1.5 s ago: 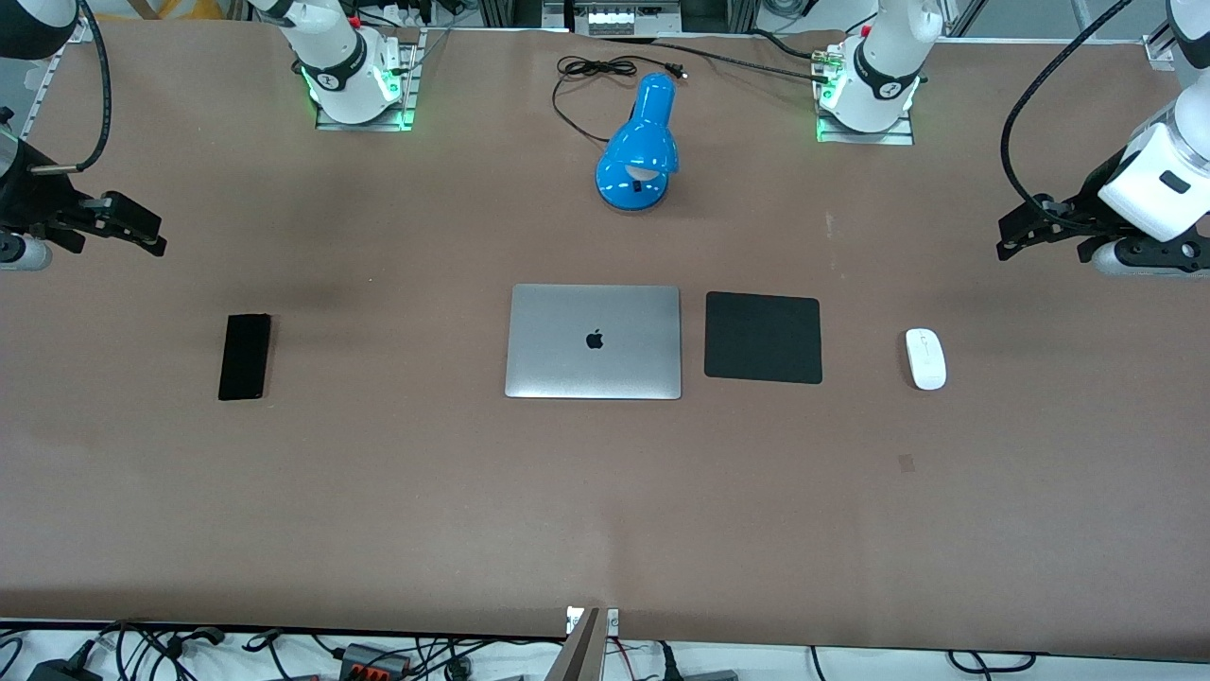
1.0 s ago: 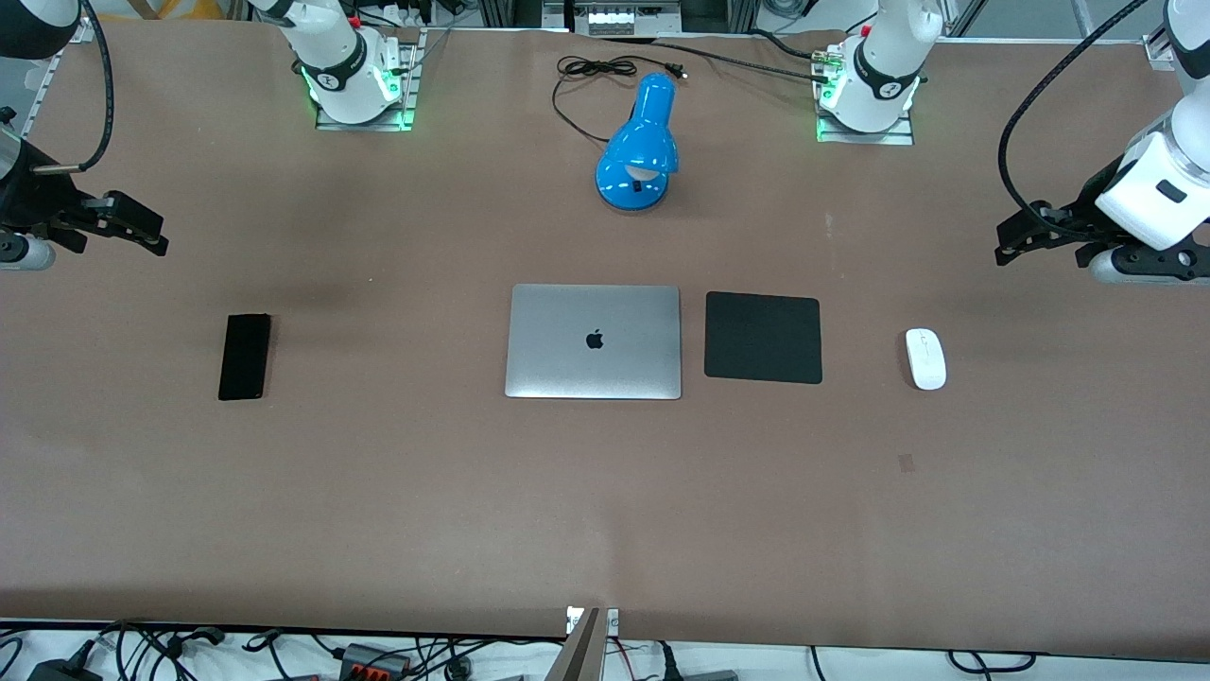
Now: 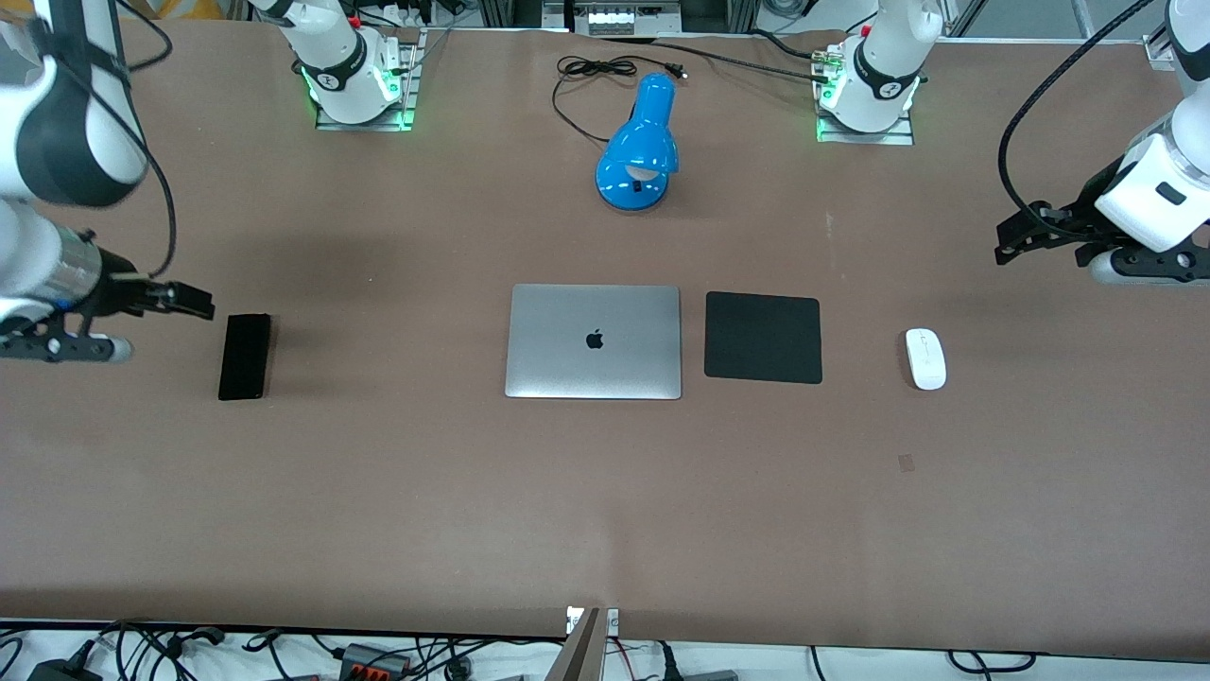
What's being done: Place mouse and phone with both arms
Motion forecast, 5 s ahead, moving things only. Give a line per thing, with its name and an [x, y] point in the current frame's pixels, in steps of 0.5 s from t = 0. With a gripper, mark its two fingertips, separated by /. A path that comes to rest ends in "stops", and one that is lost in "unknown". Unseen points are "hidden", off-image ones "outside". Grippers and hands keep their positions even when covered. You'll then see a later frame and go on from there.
black phone: [244, 356] [244, 356] [244, 356] [244, 356] [244, 356] [244, 356] [244, 356] [244, 354] [288, 354] [359, 354] [429, 354]
white computer mouse: [925, 358] [925, 358] [925, 358] [925, 358] [927, 359] [928, 359] [928, 349] [839, 333] [795, 330] [785, 333] [776, 337]
robot's left gripper: [1001, 256]/[1073, 258] [959, 260]/[1023, 261] [929, 353]/[981, 349] [903, 367]/[951, 364] [904, 363]/[952, 363] [911, 364]/[942, 364] [910, 356]/[942, 358] [828, 331]/[863, 335] [751, 344]/[782, 345] stops
robot's right gripper: [145, 311]/[209, 314] [180, 342]/[236, 345] [201, 353]/[252, 358] [217, 353]/[264, 359] [222, 353]/[269, 355] [219, 355]/[267, 354] [223, 354]/[270, 353] [226, 351]/[264, 351] [224, 361]/[264, 358] [325, 362]/[367, 362] [416, 354]/[455, 356]

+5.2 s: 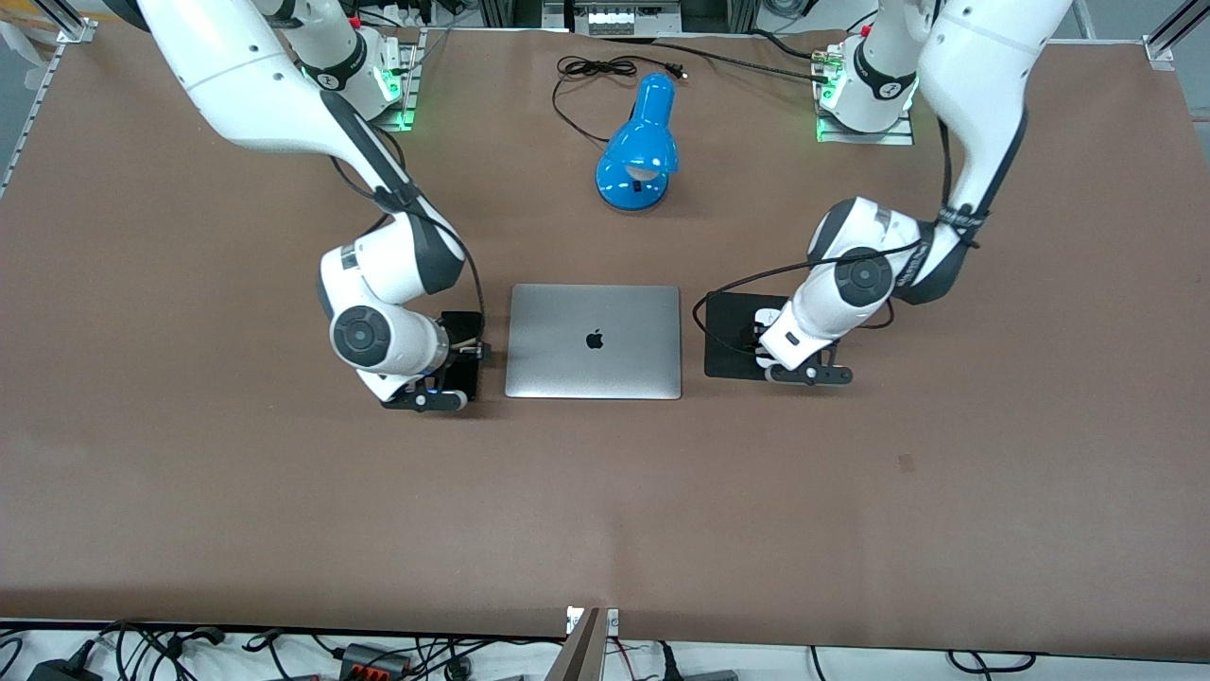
robot's left gripper: [750, 347]/[798, 349] [823, 333]/[885, 335] [943, 300]/[1016, 301] [976, 283]/[1053, 281] [990, 259]/[1061, 258] [978, 252]/[1049, 253] [983, 239]/[1053, 240] stops
robot's right gripper: [437, 353]/[476, 354] [452, 348]/[490, 347] [447, 348]/[486, 347] [456, 344]/[495, 345] [447, 351]/[496, 352] [385, 346]/[445, 351] [255, 353]/[326, 357] [81, 335]/[160, 338] [37, 321]/[117, 323] [70, 275]/[146, 276] [82, 263]/[156, 264]

